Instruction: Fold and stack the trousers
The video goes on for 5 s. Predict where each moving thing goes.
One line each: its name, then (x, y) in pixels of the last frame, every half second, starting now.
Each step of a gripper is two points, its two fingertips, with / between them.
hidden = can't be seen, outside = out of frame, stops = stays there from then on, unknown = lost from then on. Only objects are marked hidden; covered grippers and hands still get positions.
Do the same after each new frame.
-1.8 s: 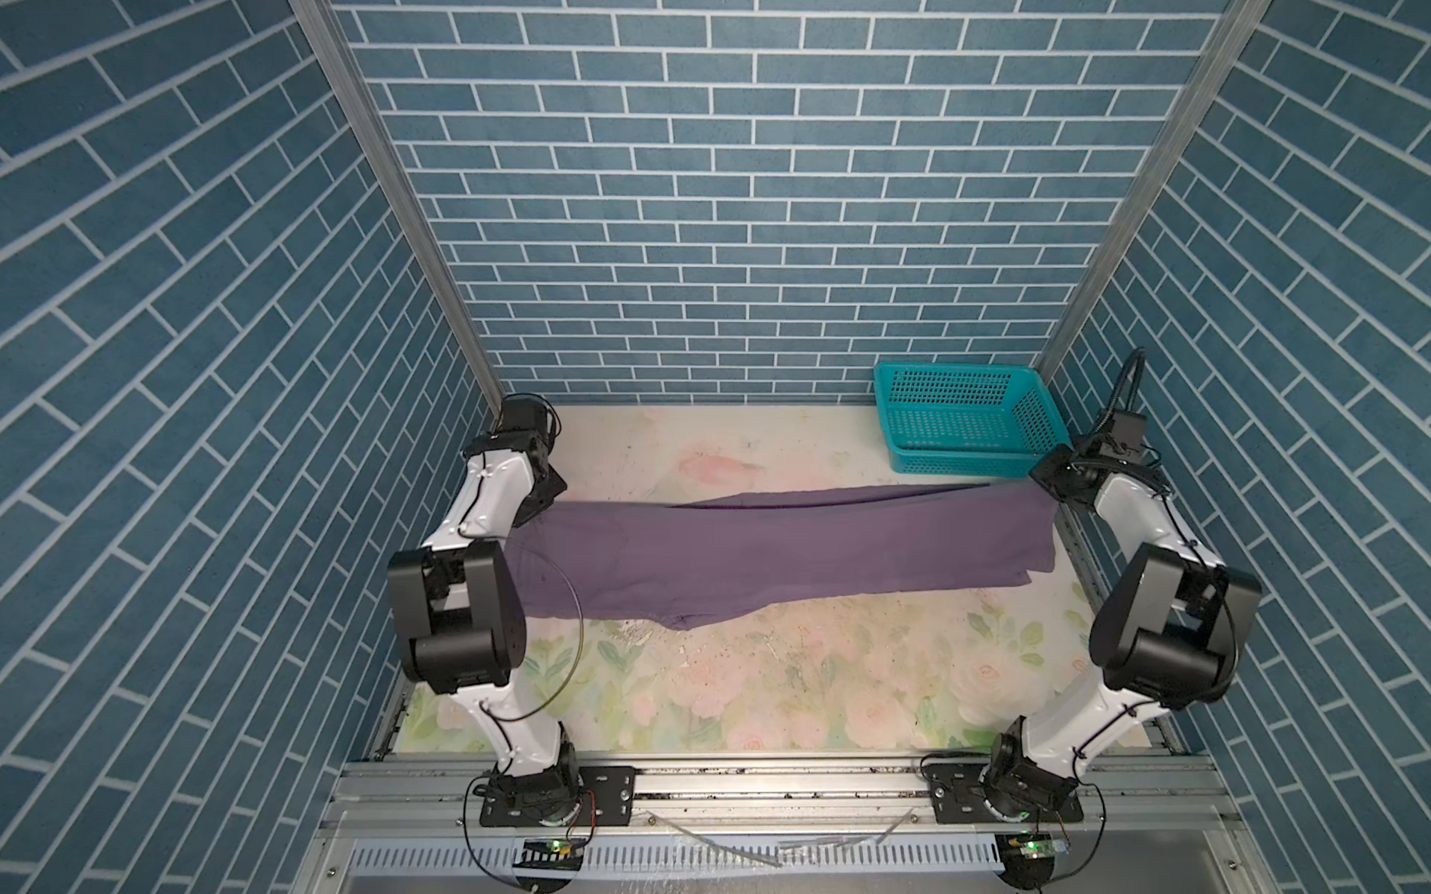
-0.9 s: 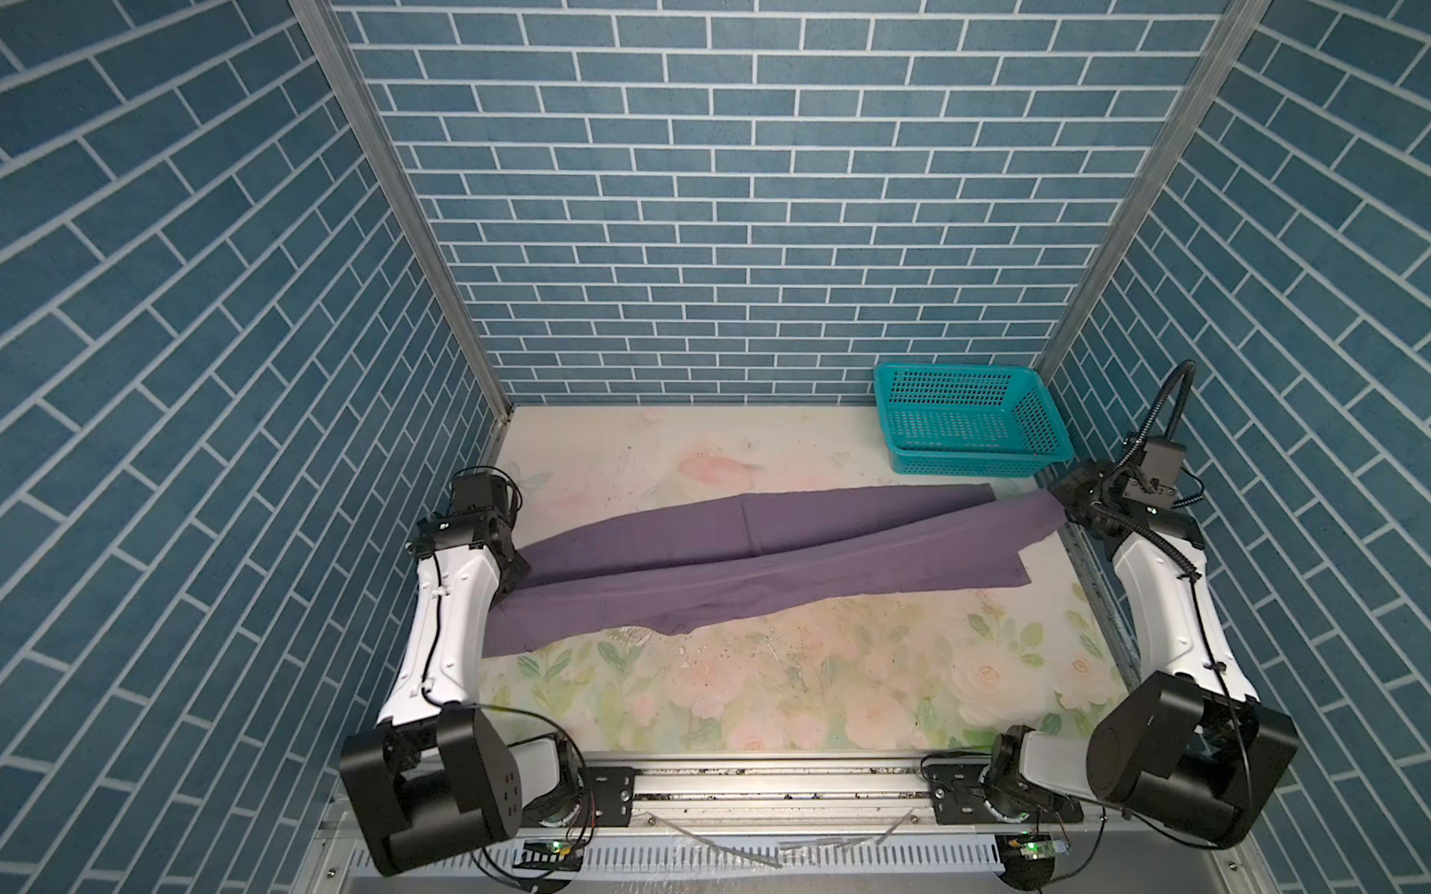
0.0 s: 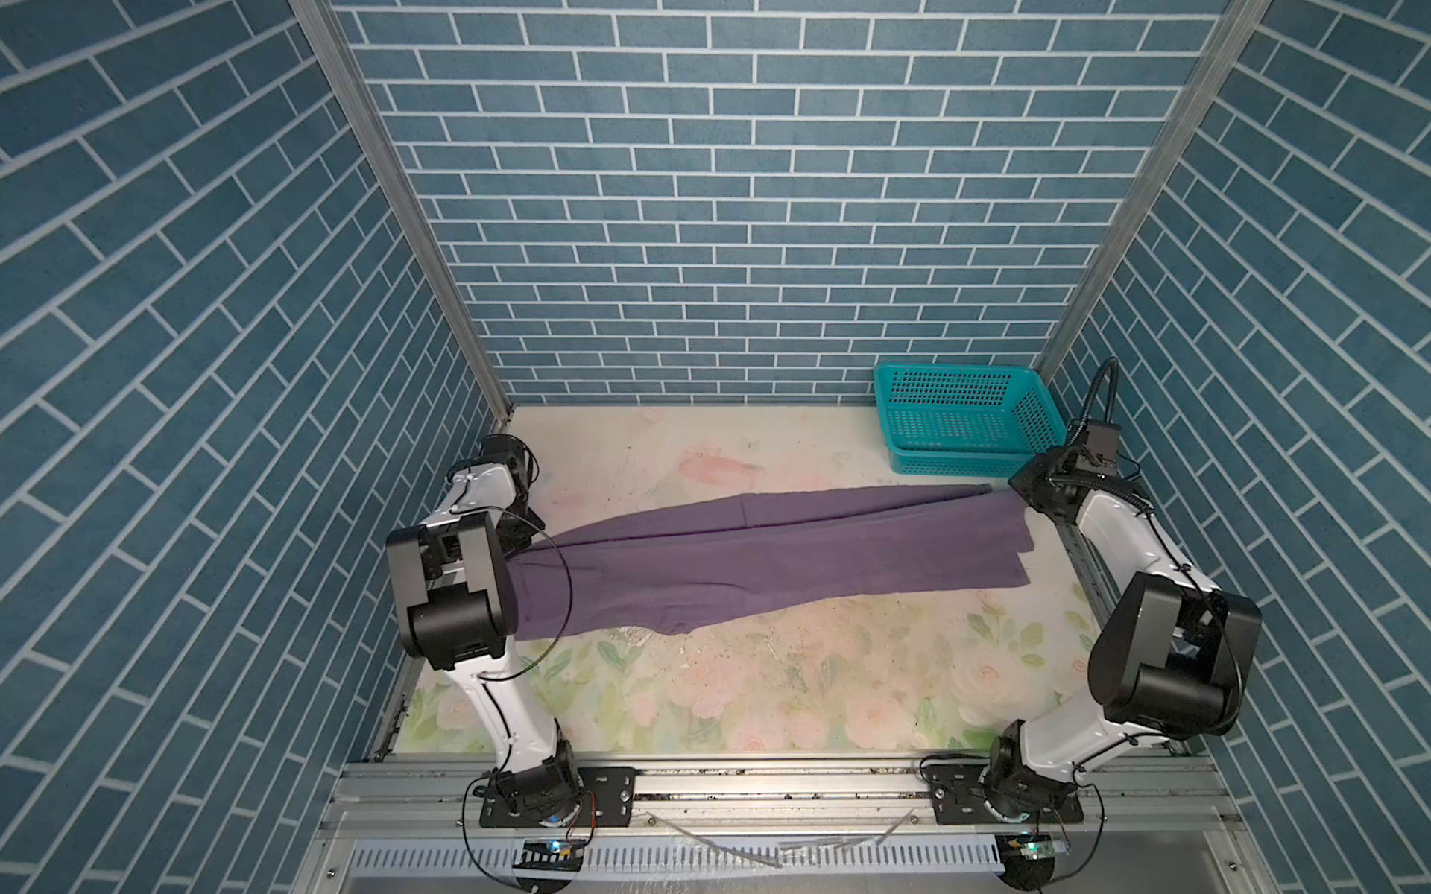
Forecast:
left gripper: (528, 543)/(521, 548) (528, 541)/(521, 545) (521, 541)/(515, 546) (499, 549)/(493, 554) (514, 535)/(507, 539) (528, 522)/(521, 527) (539, 521)/(533, 525) stops
right gripper: (1011, 483)/(1015, 489) (1015, 467)/(1020, 474) (1067, 474)/(1071, 481) (1073, 510)/(1078, 517) (1062, 503)/(1066, 510) (1032, 498)/(1037, 504) (1011, 492)/(1016, 498) (1026, 492)/(1030, 498) (1041, 516)/(1046, 523) (1049, 523)/(1053, 530) (1026, 510)/(1031, 517)

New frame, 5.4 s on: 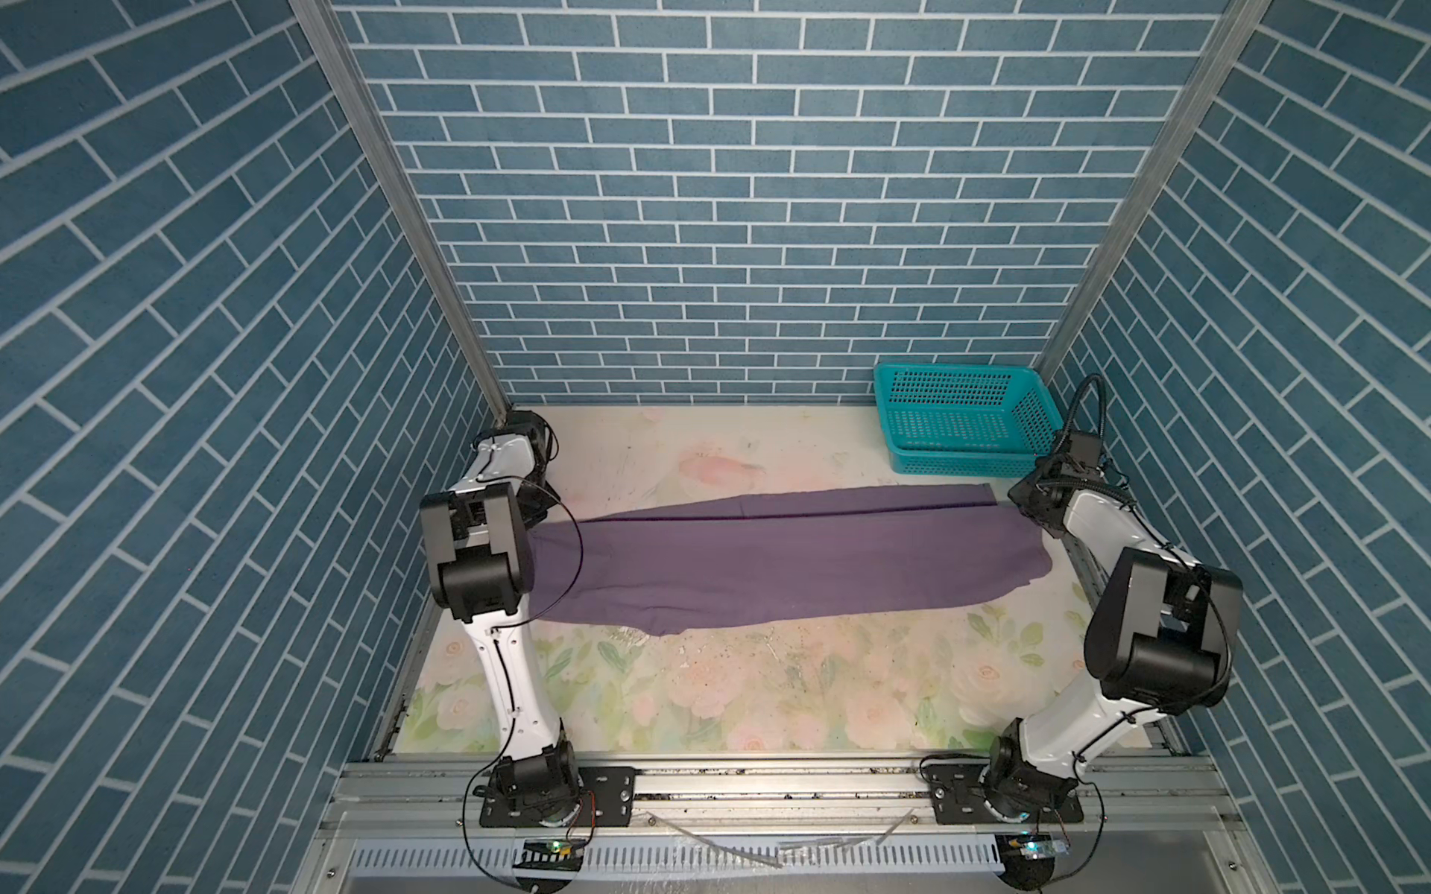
purple trousers: (756, 559) (756, 559) (756, 559) (756, 559) (756, 559) (756, 559) (758, 559) (756, 559) (748, 559) (721, 559) (693, 559)
left gripper: (541, 521)/(534, 525) (543, 507)/(534, 514) (561, 482)/(540, 497) (649, 503)/(614, 513) (702, 532)/(659, 538) (716, 542)/(672, 547) (720, 543)/(673, 548) (722, 543)/(674, 548) (721, 543)/(672, 548) (705, 544)/(656, 552) (689, 545)/(640, 557)
right gripper: (1008, 496)/(1013, 503) (1002, 494)/(1012, 509) (1018, 496)/(1041, 536) (997, 543)/(1034, 588) (987, 552)/(1031, 597) (1000, 541)/(1042, 588) (1027, 530)/(1060, 571) (1021, 536)/(1048, 571) (993, 539)/(1015, 566) (917, 508)/(934, 526) (841, 476)/(854, 485)

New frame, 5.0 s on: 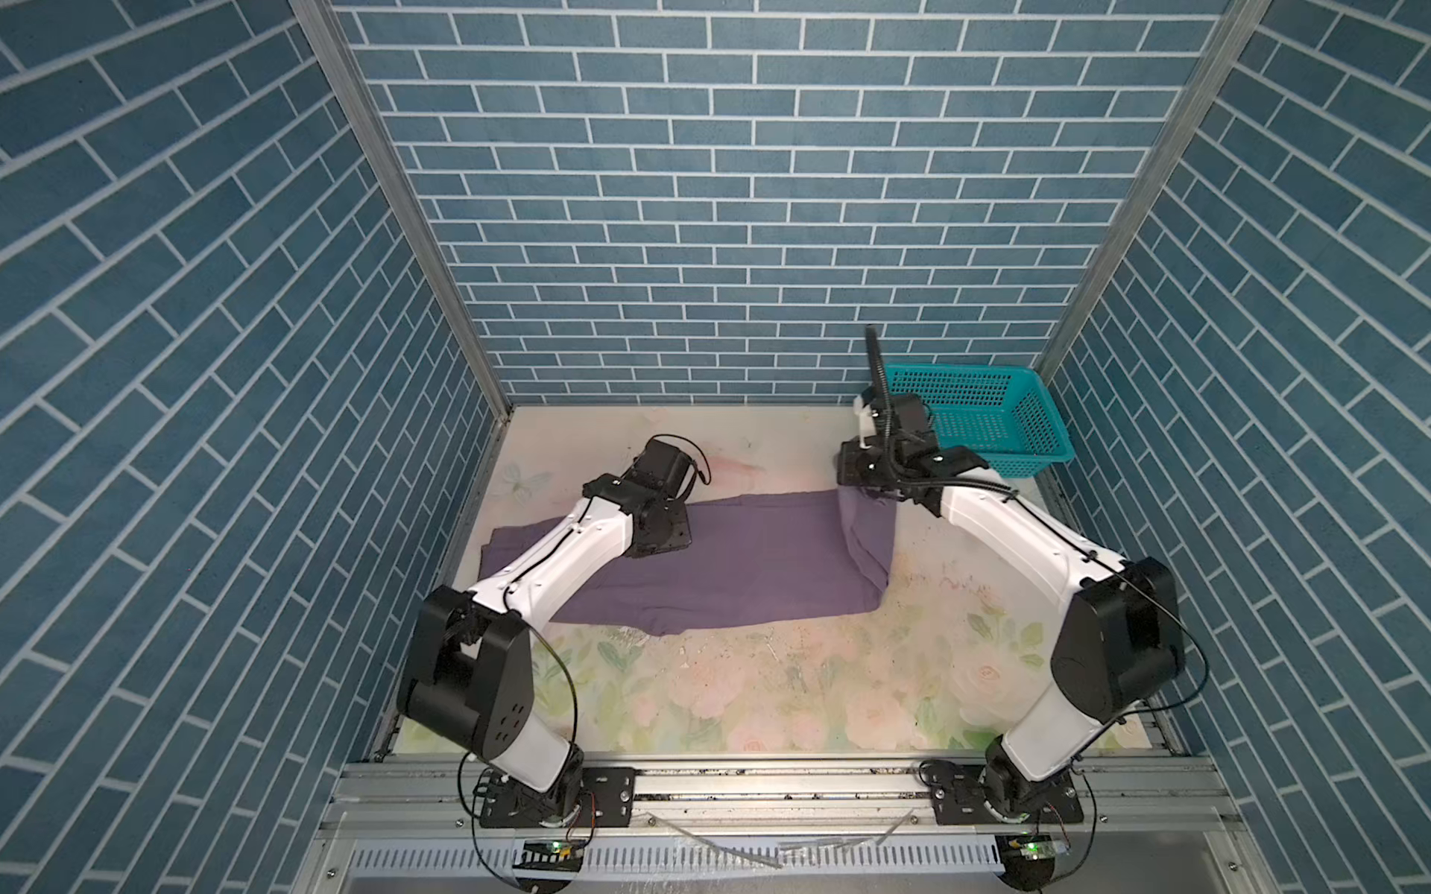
left gripper: (689, 545)/(640, 557) (655, 545)/(606, 563) (662, 543)/(608, 563) (702, 527)/(648, 539) (767, 559)/(711, 559) (765, 560)/(714, 559) (757, 548)/(718, 549) (713, 555)/(673, 570) (741, 554)/(686, 564) (785, 552)/(736, 548) (785, 552)/(742, 543)
right gripper: (841, 476)/(854, 485) (749, 543)/(762, 557) (724, 550)/(740, 568) (745, 550)/(767, 572) (870, 530)/(888, 550) (867, 530)/(884, 550) (863, 535)/(882, 555) (855, 545)/(879, 567) (851, 552)/(878, 574) stops

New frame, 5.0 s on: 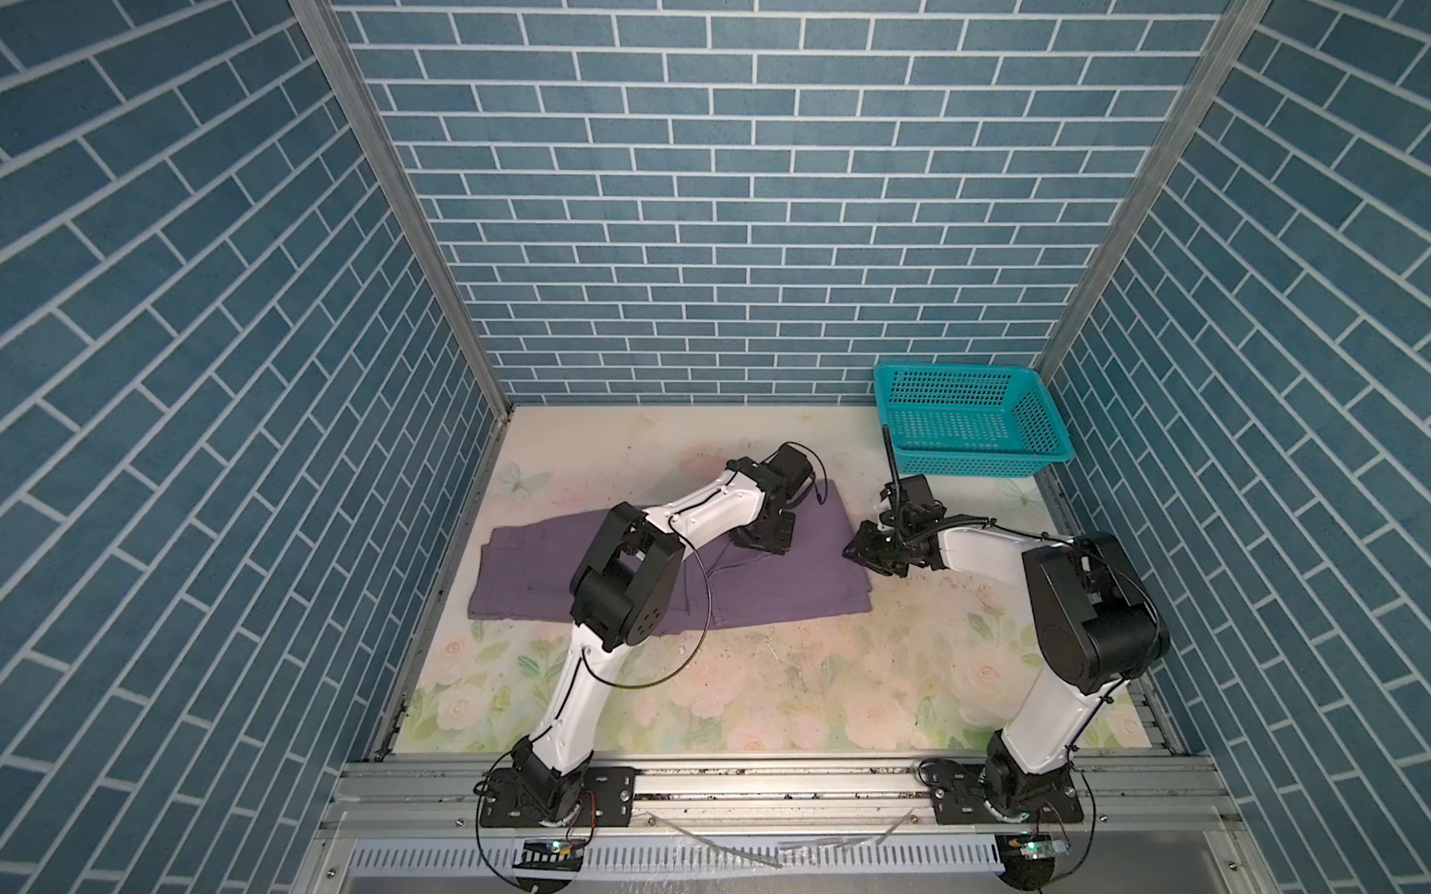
purple trousers: (677, 561) (677, 561) (677, 561) (713, 561) (766, 558) (765, 551) (736, 548) (722, 555) stops
left gripper: (785, 552)/(742, 543) (729, 512)/(691, 512) (697, 519)/(646, 531) (677, 521)/(618, 541) (660, 517)/(602, 540) (620, 515)/(564, 543) (589, 523)/(530, 561) (591, 532)/(527, 576) (618, 548)/(552, 591) (647, 549)/(589, 580) (642, 536)/(600, 556)
right gripper: (845, 550)/(867, 570) (845, 552)/(865, 568) (844, 552)/(863, 566) (879, 548)/(896, 563) (908, 520)/(923, 536) (846, 468)/(860, 480) (741, 467)/(754, 477) (668, 512)/(681, 523) (666, 545)/(686, 562) (736, 573)/(756, 595) (739, 585)/(759, 607)

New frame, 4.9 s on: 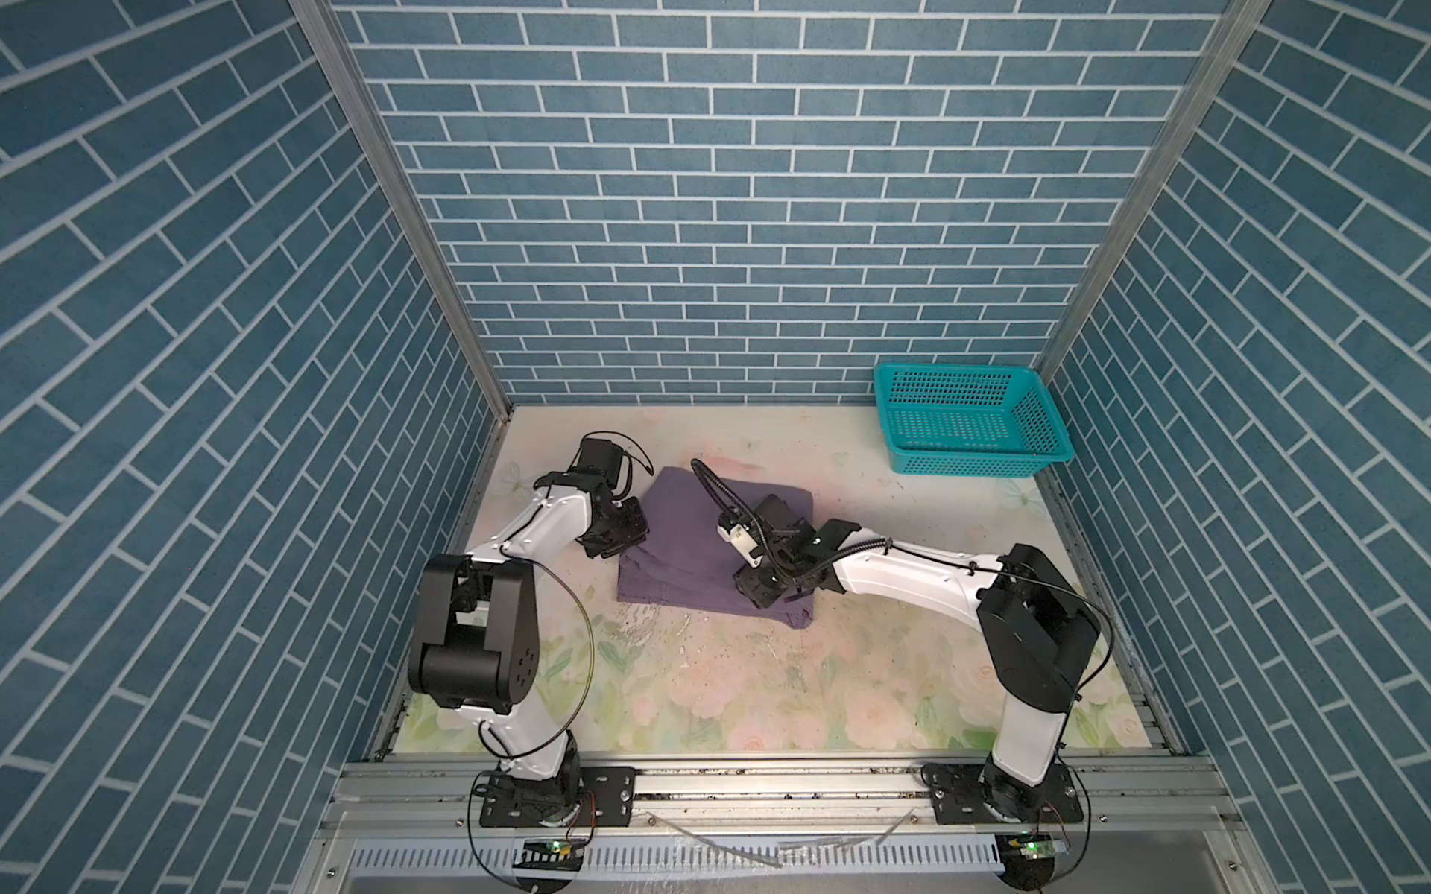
purple trousers: (718, 545) (718, 545) (718, 545) (723, 550) (728, 555) (729, 558) (729, 565) stops
left gripper: (642, 536)/(599, 557) (643, 534)/(600, 554) (644, 532)/(601, 552) (650, 545)/(600, 571) (656, 558)/(600, 591) (662, 552)/(614, 576) (654, 565)/(605, 585) (655, 563)/(603, 583) (671, 557)/(620, 576) (677, 577)/(630, 595) (726, 566)/(675, 572)
right gripper: (738, 583)/(758, 606) (745, 593)/(764, 615) (751, 603)/(769, 624) (763, 605)/(781, 625) (776, 608)/(794, 626) (778, 608)/(796, 627) (786, 609)/(804, 632) (803, 611)/(821, 638) (804, 611)/(820, 638) (790, 619)/(800, 643) (830, 573)/(838, 603)

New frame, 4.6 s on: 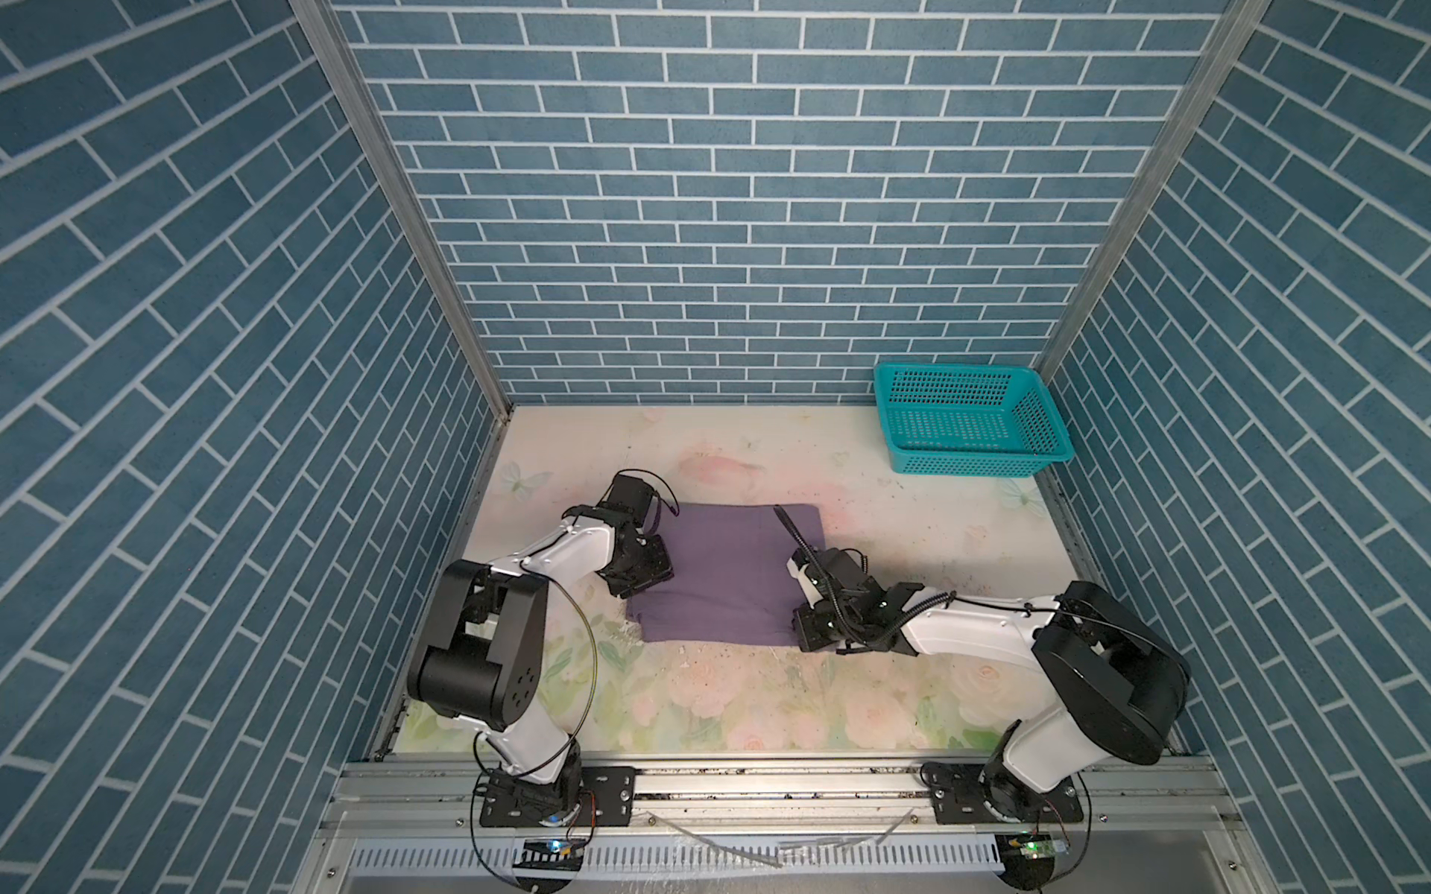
purple trousers: (731, 574) (733, 574) (724, 572) (677, 559) (630, 545) (630, 545) (609, 509) (593, 478) (590, 472) stops
left gripper: (669, 577)/(624, 597) (740, 563)/(688, 566) (779, 579)/(714, 571) (717, 547)/(651, 556) (655, 514)/(588, 541) (690, 562)/(620, 578) (665, 531)/(600, 555) (650, 493)/(588, 521) (640, 494)/(582, 524) (636, 495)/(589, 522) (637, 485)/(597, 509)
right gripper: (796, 626)/(805, 650) (839, 560)/(846, 591) (866, 540)/(872, 574) (869, 538)/(874, 572) (872, 536)/(876, 570) (873, 543)/(881, 578) (873, 547)/(878, 581) (862, 533)/(868, 563) (876, 530)/(883, 564) (895, 538)/(896, 570) (903, 543)/(899, 573)

